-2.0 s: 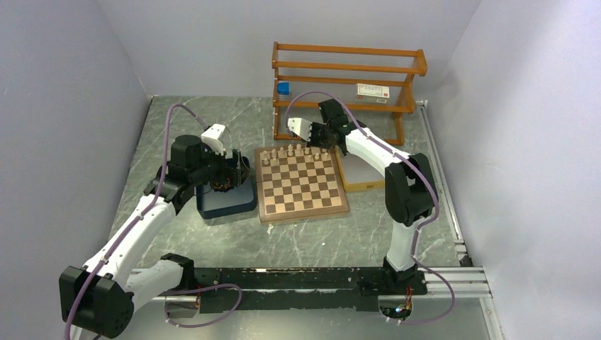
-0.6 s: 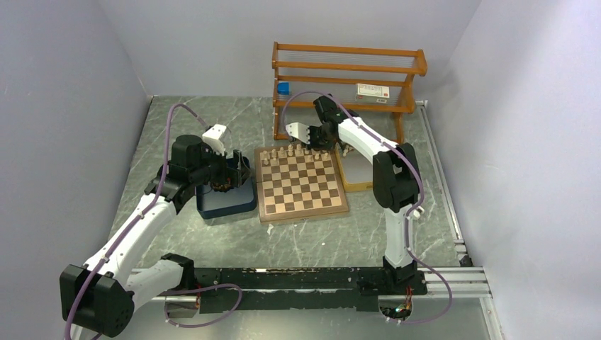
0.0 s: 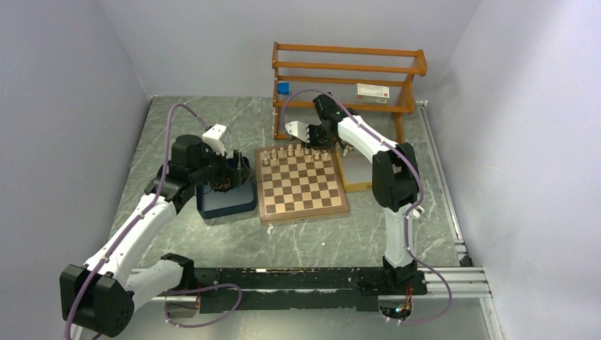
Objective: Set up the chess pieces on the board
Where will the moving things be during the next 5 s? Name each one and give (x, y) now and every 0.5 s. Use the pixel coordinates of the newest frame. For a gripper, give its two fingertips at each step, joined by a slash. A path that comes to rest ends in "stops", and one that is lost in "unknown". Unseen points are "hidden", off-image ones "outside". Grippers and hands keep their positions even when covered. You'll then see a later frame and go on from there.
robot's right gripper: (315, 149)/(315, 146) (314, 148)/(314, 143) (316, 138)/(318, 130) (328, 132)/(338, 127) (354, 144)/(364, 146) (347, 147)/(353, 147) (346, 144)/(351, 143) (346, 144)/(351, 143) (344, 147)/(349, 147) (346, 145)/(349, 145) (348, 144)/(349, 143)

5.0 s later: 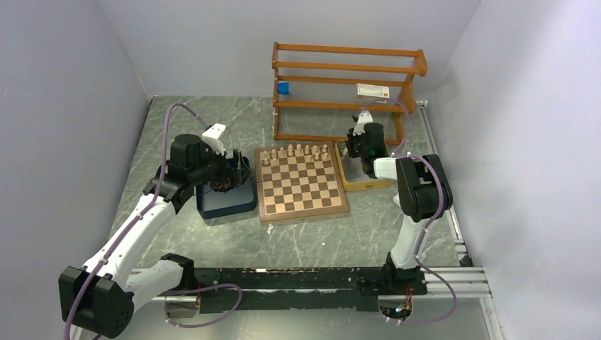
light wooden pawn: (346, 152) hidden hidden hidden hidden (347, 150) hidden (327, 142) hidden hidden hidden
robot's right gripper: (348, 144)/(349, 143) (355, 138)/(355, 138) (346, 146)/(353, 145) (345, 145)/(351, 143) (348, 144)/(352, 143) (350, 143)/(352, 142) (358, 135)/(360, 134) (337, 134)/(339, 134) (293, 145)/(295, 144) (284, 156)/(286, 155) (283, 158)/(285, 157)

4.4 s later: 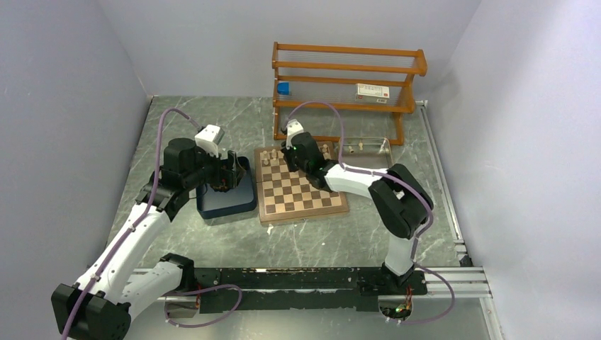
robot's right gripper: (285, 157)/(287, 156) (283, 158)/(285, 157) (282, 155)/(284, 155) (281, 156)/(283, 155) (281, 156)/(283, 155) (281, 157)/(283, 156) (282, 157)/(284, 156) (281, 160)/(287, 158) (283, 150)/(290, 147) (337, 134)/(344, 133) (352, 144)/(361, 143)

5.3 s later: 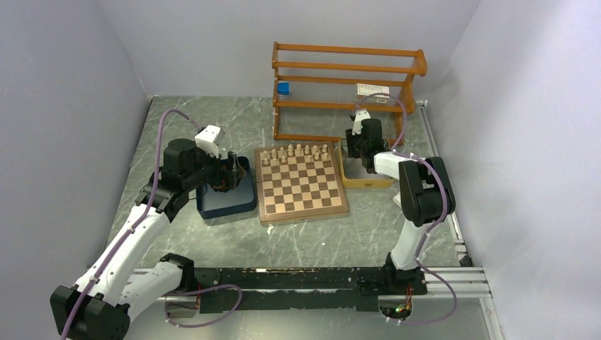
light wooden pawn: hidden hidden hidden hidden hidden (321, 138) (309, 143) (296, 149) hidden hidden hidden
robot's left gripper: (221, 164)/(245, 172) (221, 164)/(245, 172) (221, 164)/(245, 172) (221, 164)/(245, 172) (231, 161)/(253, 167) (260, 144)/(274, 147) (281, 144)/(287, 144) (289, 150)/(293, 150) (292, 153)/(293, 153) (291, 152)/(292, 152) (290, 142)/(292, 143)
robot's right gripper: (349, 147)/(356, 145) (348, 148)/(356, 146) (349, 150)/(355, 149) (352, 150)/(355, 149) (351, 135)/(355, 134) (309, 145)/(312, 142) (291, 154)/(293, 151) (289, 155)/(292, 151) (289, 155)/(292, 152) (289, 154)/(292, 151) (289, 164)/(305, 149)

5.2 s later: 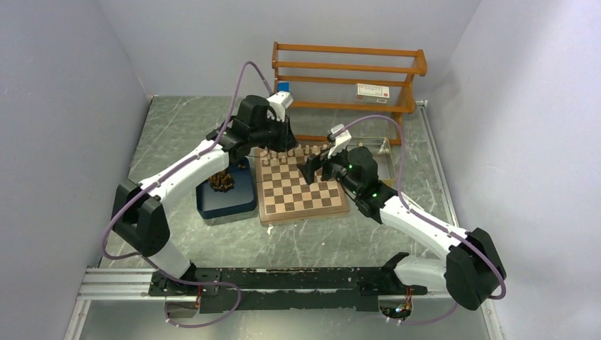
robot's left gripper: (296, 143)/(298, 143) (291, 145)/(293, 145) (293, 158)/(295, 158) (293, 158)/(295, 159) (294, 158)/(296, 159) (293, 158)/(296, 159) (292, 158)/(297, 159) (292, 155)/(298, 158) (288, 135)/(304, 140) (254, 143)/(281, 153) (236, 159)/(263, 171)
robot's right gripper: (299, 163)/(321, 151) (332, 153)/(357, 153) (338, 152)/(364, 153) (339, 152)/(364, 153) (339, 152)/(365, 153) (340, 152)/(365, 153) (340, 153)/(365, 154) (340, 153)/(366, 154) (343, 156)/(365, 157) (359, 154)/(363, 154) (359, 146)/(366, 147)

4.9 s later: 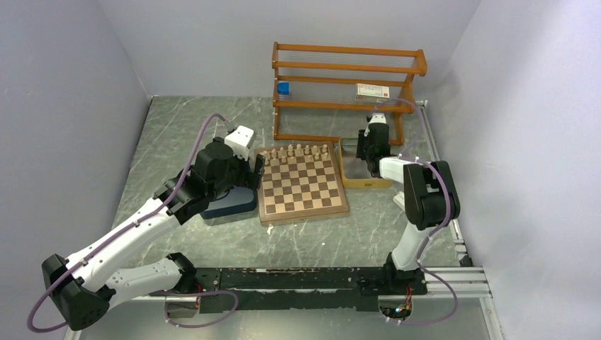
light wooden pawn: hidden hidden hidden hidden (331, 134) (298, 156) (289, 166) (287, 168) (288, 167) (288, 165) hidden
robot's left gripper: (237, 158)/(264, 170) (235, 159)/(262, 171) (234, 158)/(261, 170) (240, 163)/(264, 172) (263, 161)/(280, 169) (280, 163)/(288, 184) (287, 163)/(287, 185) (290, 167)/(288, 182) (291, 171)/(291, 175) (290, 163)/(291, 168) (292, 156)/(294, 160)
robot's right gripper: (360, 148)/(366, 148) (357, 149)/(364, 148) (359, 148)/(362, 148) (362, 146)/(364, 146) (333, 135)/(335, 134) (299, 156)/(300, 154) (290, 172)/(291, 170) (288, 177)/(289, 175) (288, 177)/(289, 175) (289, 167)/(290, 166) (291, 154)/(292, 154)

